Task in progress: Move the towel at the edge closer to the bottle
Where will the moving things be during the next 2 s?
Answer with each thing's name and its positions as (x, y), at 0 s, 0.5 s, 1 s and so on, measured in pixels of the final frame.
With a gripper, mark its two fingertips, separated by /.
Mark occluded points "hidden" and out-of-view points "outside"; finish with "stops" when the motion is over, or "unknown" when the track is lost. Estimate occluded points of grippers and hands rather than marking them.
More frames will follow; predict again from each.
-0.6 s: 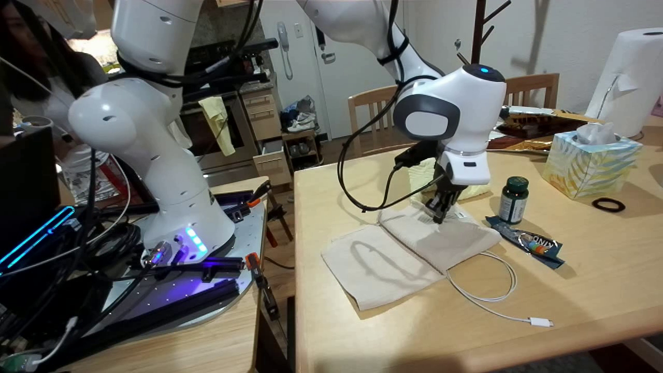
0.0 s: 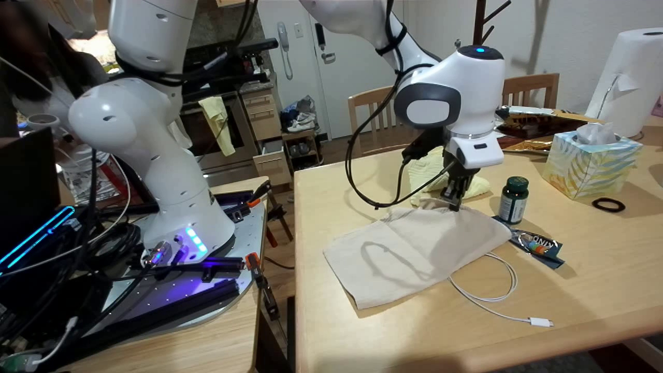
KIND snack bar: (527, 241) (540, 236) stops
gripper: (454, 209)/(454, 209) (460, 199)/(460, 199) (462, 199)/(462, 198) (460, 209)/(464, 197) (459, 213)/(465, 189)

